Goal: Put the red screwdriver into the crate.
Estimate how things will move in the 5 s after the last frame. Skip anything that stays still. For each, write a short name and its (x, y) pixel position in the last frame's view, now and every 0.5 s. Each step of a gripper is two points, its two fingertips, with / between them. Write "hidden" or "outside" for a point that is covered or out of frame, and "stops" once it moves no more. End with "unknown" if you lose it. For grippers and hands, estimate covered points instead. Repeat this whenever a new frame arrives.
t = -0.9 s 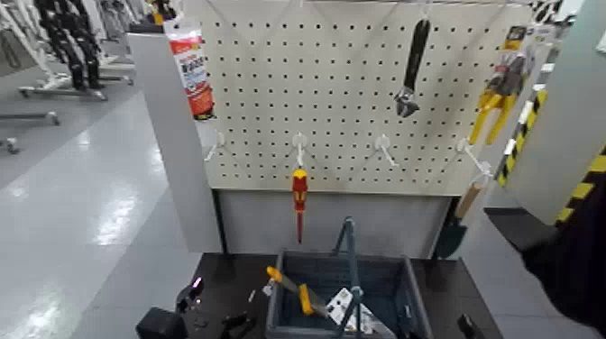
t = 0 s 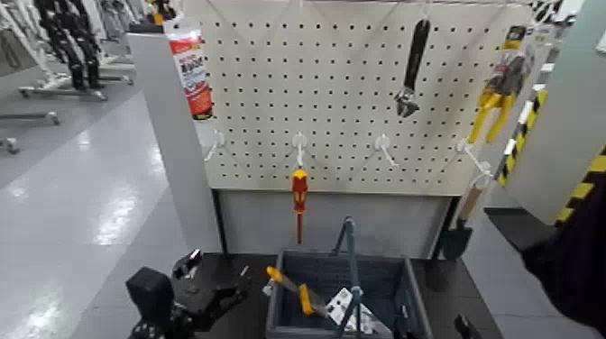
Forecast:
red screwdriver: (299, 201) (299, 201) (299, 201) (299, 201) (299, 201) (299, 201) (299, 201) (300, 199) (305, 203) (311, 221) (318, 239)
robot's left gripper: (201, 256)/(248, 272) (216, 230)/(258, 249) (241, 213)/(277, 235) (261, 196)/(293, 221) (278, 187)/(305, 212) (298, 185)/(313, 198) (305, 190)/(311, 195) (305, 187)/(311, 192) (310, 186)/(316, 191) (313, 202)/(318, 204) (328, 228)/(333, 230)

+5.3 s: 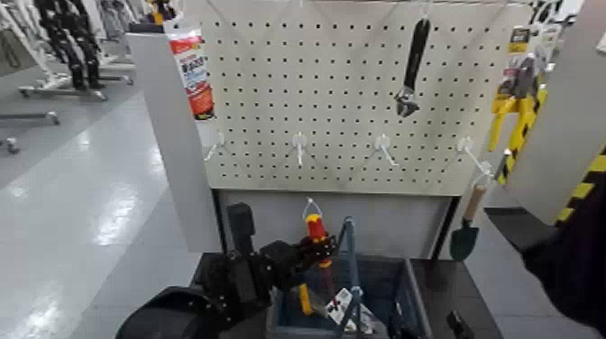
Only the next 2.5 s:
red screwdriver: (322, 250) (318, 287) (356, 310) stops
robot's left gripper: (328, 238)/(333, 240) (320, 264)/(331, 264) (300, 249)/(329, 251) (278, 222)/(313, 229) (230, 223)/(274, 235) (196, 252)/(246, 265)

